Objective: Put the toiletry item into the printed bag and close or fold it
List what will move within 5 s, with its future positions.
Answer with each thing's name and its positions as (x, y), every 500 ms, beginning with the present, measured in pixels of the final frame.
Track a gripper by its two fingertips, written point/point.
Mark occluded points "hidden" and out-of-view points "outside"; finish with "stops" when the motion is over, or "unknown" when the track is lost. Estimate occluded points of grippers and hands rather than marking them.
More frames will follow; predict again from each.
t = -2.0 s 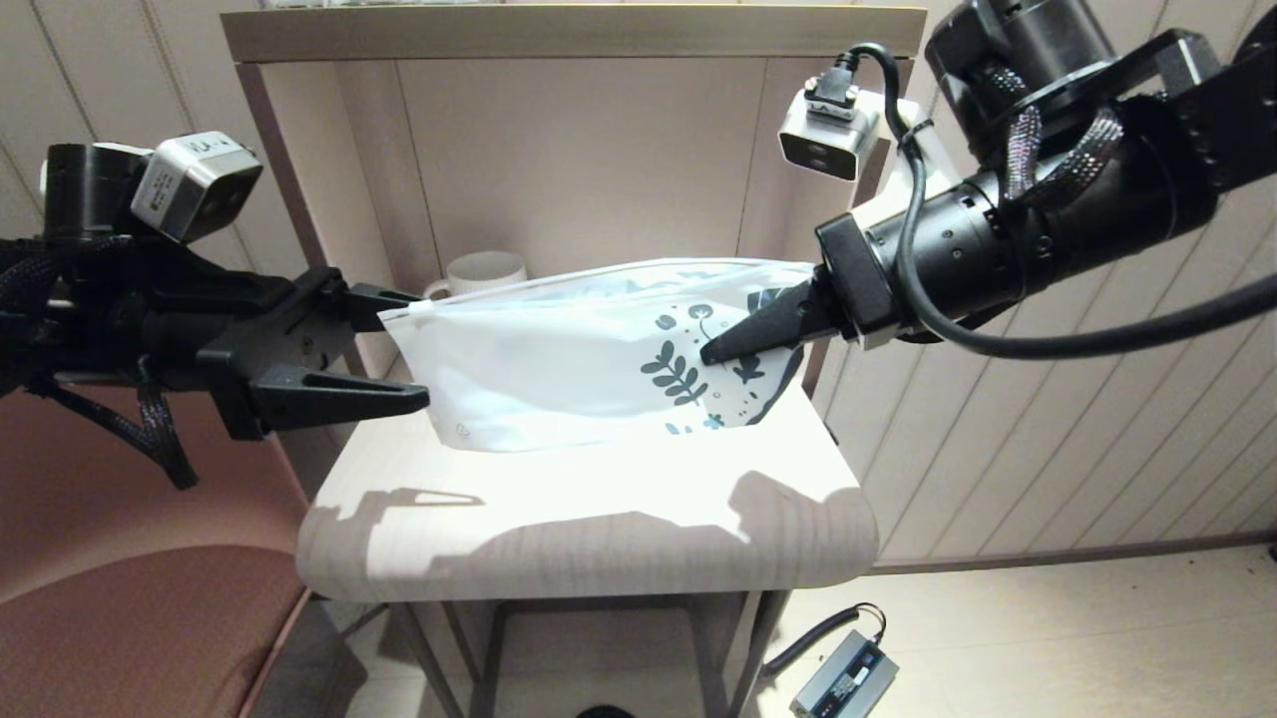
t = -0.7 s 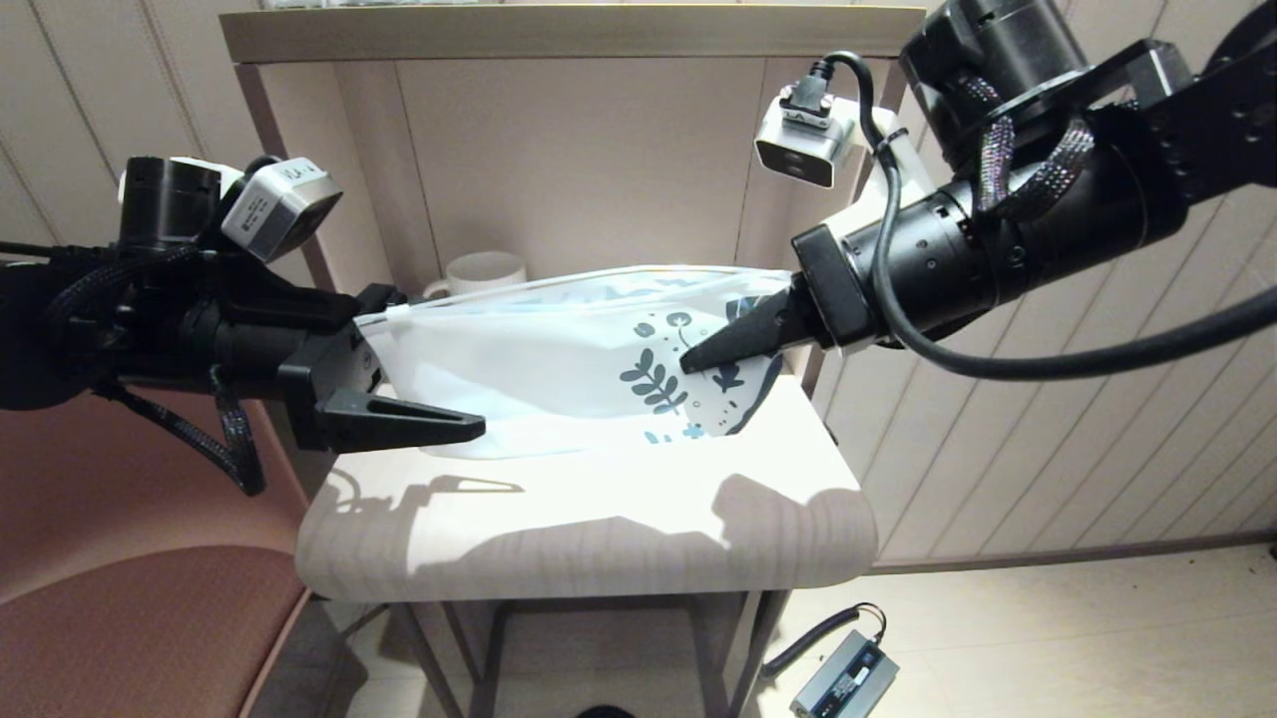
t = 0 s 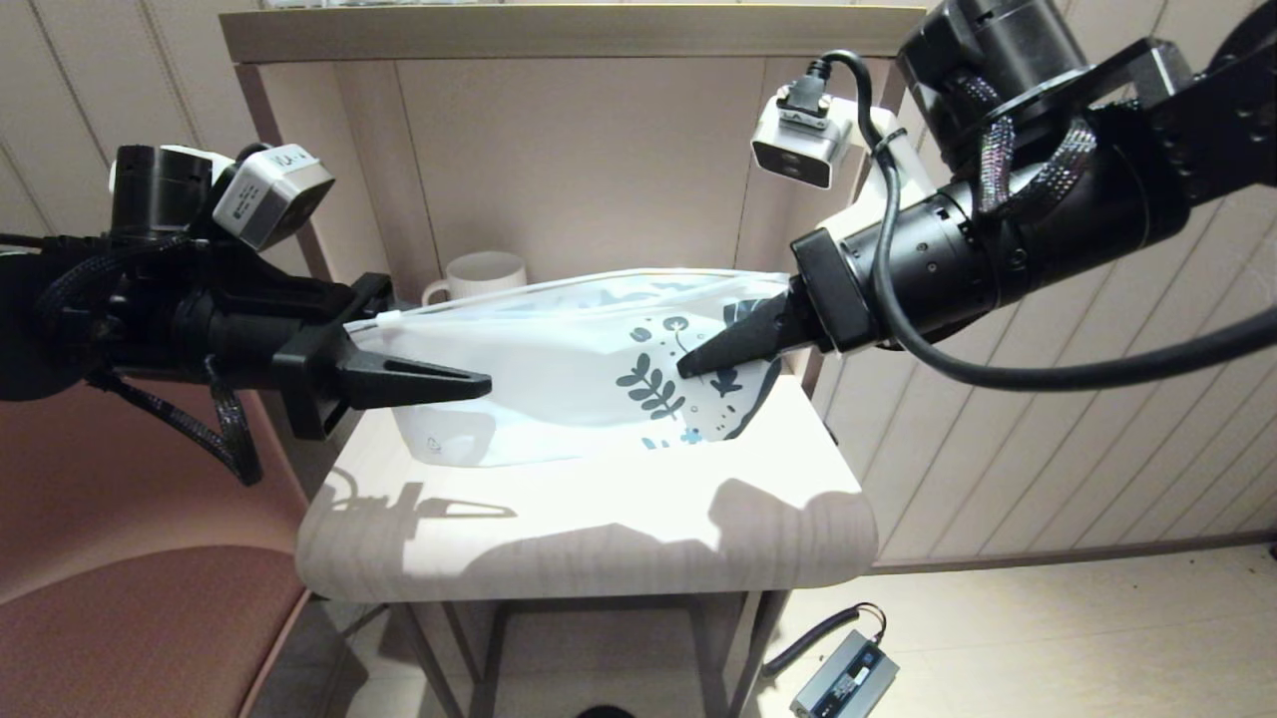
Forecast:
white leaf-print zipper bag: (571, 365) (576, 374) (579, 383) (581, 392) (581, 394) (577, 392) (587, 407) (620, 452) (650, 492) (663, 502) (662, 501)
robot's left gripper: (501, 340)/(487, 379) (497, 378)/(496, 380) (498, 389)/(497, 391) (498, 391)/(498, 393) (498, 391)/(497, 393) (498, 391)/(497, 393) (498, 391)/(497, 394) (506, 403)/(505, 405) (570, 478)/(569, 480) (586, 481)/(586, 483) (588, 483)/(587, 485)
robot's right gripper: (681, 370)/(683, 370) (680, 376)/(682, 376) (696, 382)/(698, 381) (691, 391)/(693, 390) (694, 402)/(700, 398) (697, 401)/(699, 400) (697, 408)/(705, 401) (682, 406)/(720, 378) (692, 352)/(742, 296) (572, 456)/(626, 340) (478, 519)/(545, 381)

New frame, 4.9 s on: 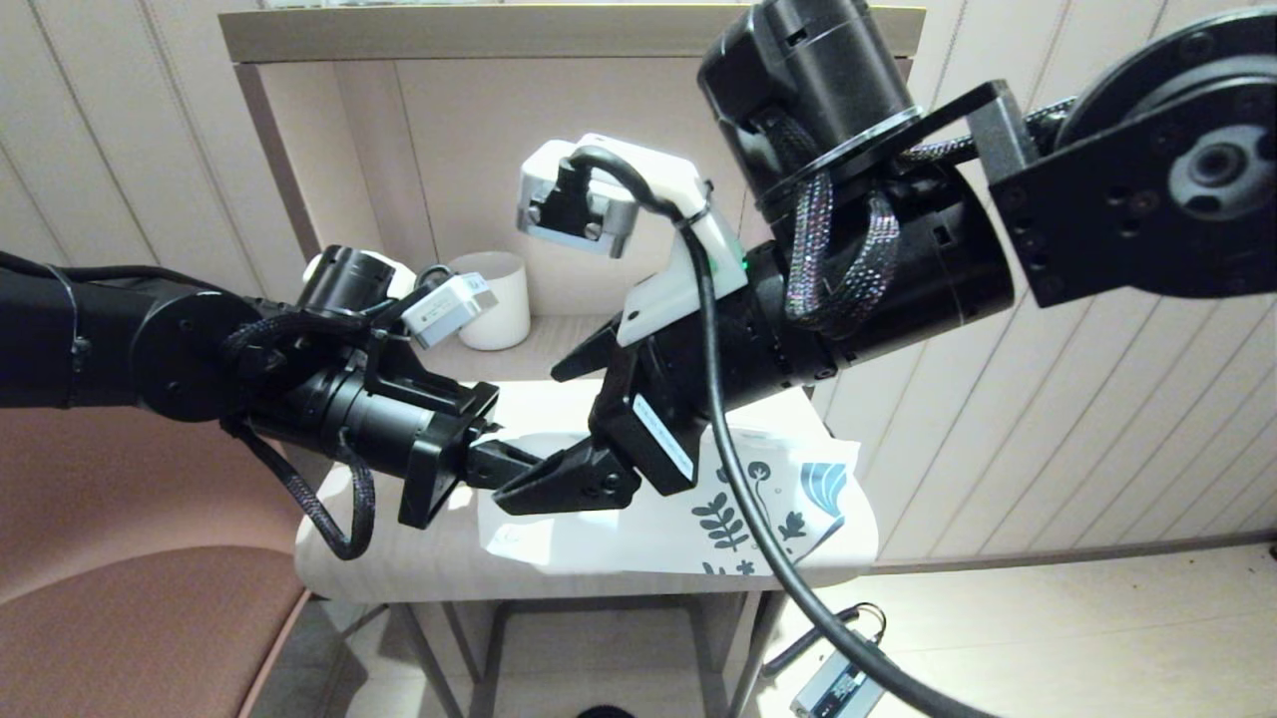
white leaf-print zipper bag: (663, 501) (661, 502) (661, 504) (663, 507) (666, 512) (666, 522) (666, 529) (664, 512) stops
robot's right gripper: (486, 511)/(552, 375) (466, 518)/(533, 385) (471, 499)/(525, 396) (500, 445)/(503, 439) (504, 446)/(506, 441) (548, 431)/(551, 426) (577, 440)/(579, 435) (645, 435)/(647, 430) (701, 444)/(703, 439) (776, 448)/(778, 443) (837, 456)/(838, 451)

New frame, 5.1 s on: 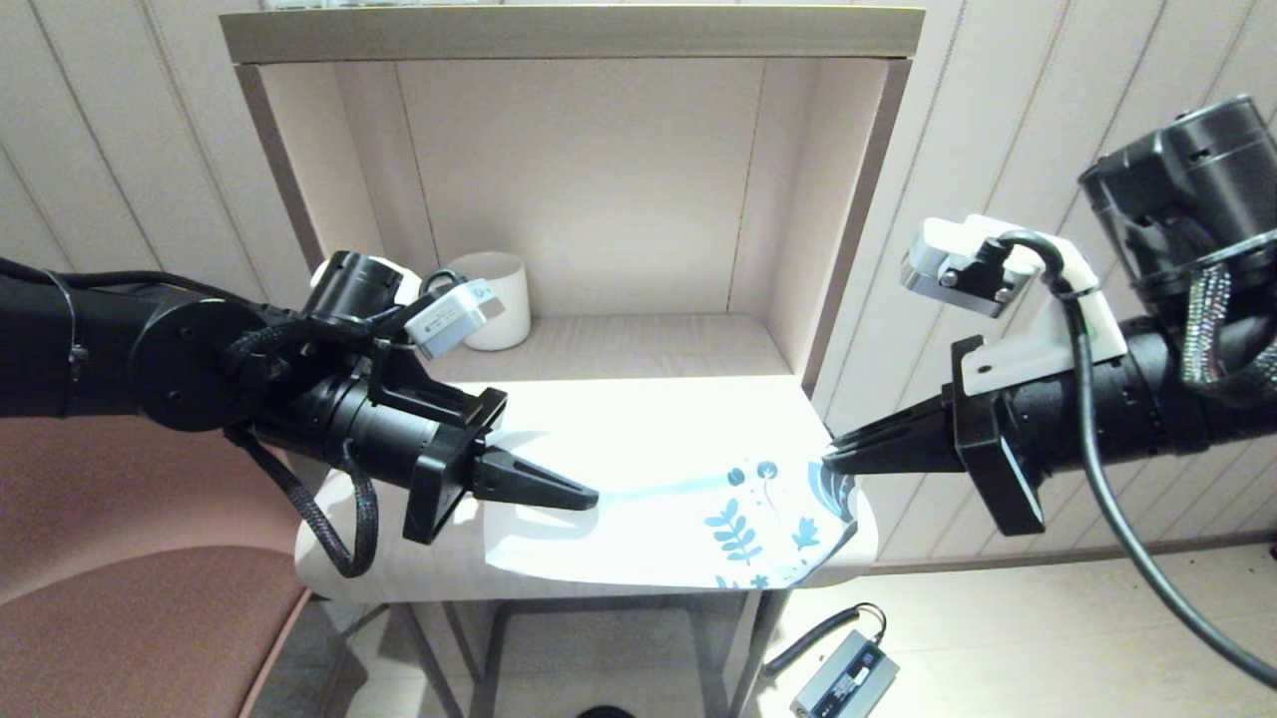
white leaf-print zipper bag: (664, 515) (670, 510) (668, 509) (660, 505) (652, 501) (635, 415) (612, 382) (606, 363) (603, 353) stops
robot's left gripper: (588, 491)/(587, 493) (588, 492)/(588, 494) (588, 493)/(587, 495) (587, 493)/(587, 495) (588, 490)/(588, 492) (577, 391)/(577, 392) (571, 383)/(571, 384) (572, 335)/(573, 336) (567, 327)/(582, 329) (526, 288)/(556, 292) (433, 314)/(446, 324)
robot's right gripper: (844, 459)/(845, 454) (865, 468)/(866, 464) (862, 466)/(863, 461) (849, 450)/(850, 446) (832, 467)/(852, 409) (915, 438)/(945, 359) (1036, 441)/(1052, 397) (1064, 457)/(1065, 454) (1064, 466)/(1065, 463) (1066, 482)/(1067, 479) (1088, 485)/(1088, 481)

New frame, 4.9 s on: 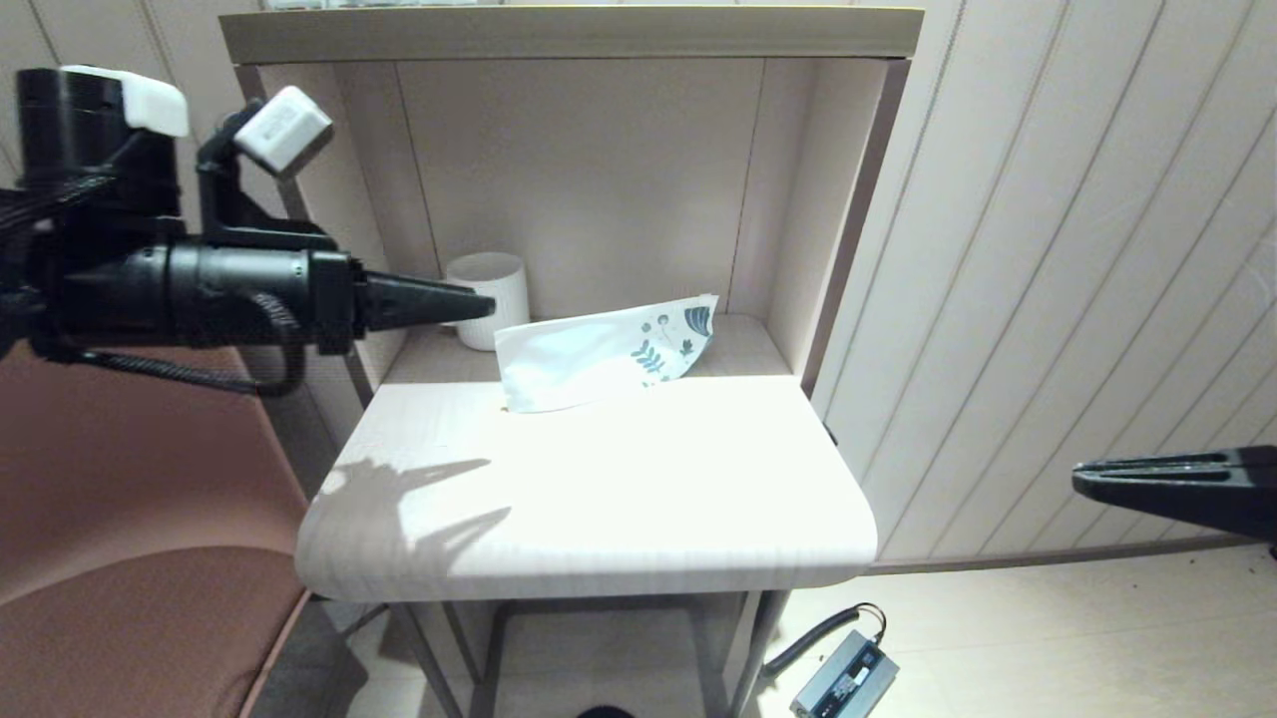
robot's left gripper: (471, 291)/(490, 299) (228, 483)/(229, 484) (57, 709)/(60, 710) outside outside outside outside outside outside outside outside
robot's right gripper: (1076, 481)/(1077, 477) (1169, 599)/(1171, 596) outside outside outside outside outside outside stops

